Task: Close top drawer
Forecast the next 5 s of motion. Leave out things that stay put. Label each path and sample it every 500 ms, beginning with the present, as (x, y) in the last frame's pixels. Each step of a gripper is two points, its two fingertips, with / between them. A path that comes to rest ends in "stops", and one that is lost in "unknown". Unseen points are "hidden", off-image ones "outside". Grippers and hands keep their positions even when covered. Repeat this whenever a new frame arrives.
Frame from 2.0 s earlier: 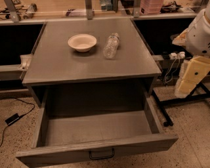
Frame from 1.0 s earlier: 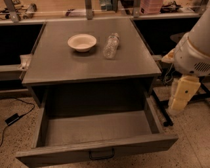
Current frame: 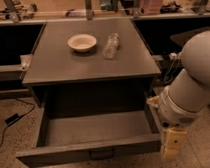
robot gripper with yellow fingers: (147, 102)/(167, 160) (139, 104)/(155, 157) (127, 103)/(134, 146) (127, 104)/(135, 147) (128, 105)/(139, 152) (128, 111)/(142, 160) (130, 116)/(146, 167) (129, 118)/(146, 167) (129, 120)/(146, 167) (126, 116)/(141, 165) (123, 113)/(138, 160)

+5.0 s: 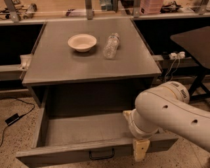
gray top drawer: (97, 122) (97, 122) (97, 119) (96, 114) (96, 110) (96, 107) (95, 102) stops
robot gripper with yellow fingers: (123, 113)/(138, 160) (124, 117)/(135, 152) (124, 118)/(133, 146) (123, 112)/(130, 136) (122, 110)/(129, 133) (120, 100)/(128, 125) (119, 90)/(126, 116) (118, 96)/(126, 125) (116, 102)/(125, 133) (116, 108)/(125, 140) (117, 114)/(126, 144)

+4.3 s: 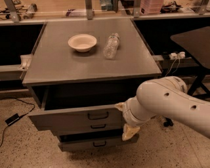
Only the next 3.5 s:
gray top drawer: (95, 102) (95, 102) (95, 102) (95, 102) (94, 101) (94, 96) stops
robot gripper with yellow fingers: (115, 106)/(124, 139) (116, 112)/(125, 143) (117, 118)/(126, 147) (120, 117)/(129, 152) (122, 109)/(131, 146) (122, 106)/(126, 123) (122, 104)/(126, 121) (122, 103)/(127, 126)

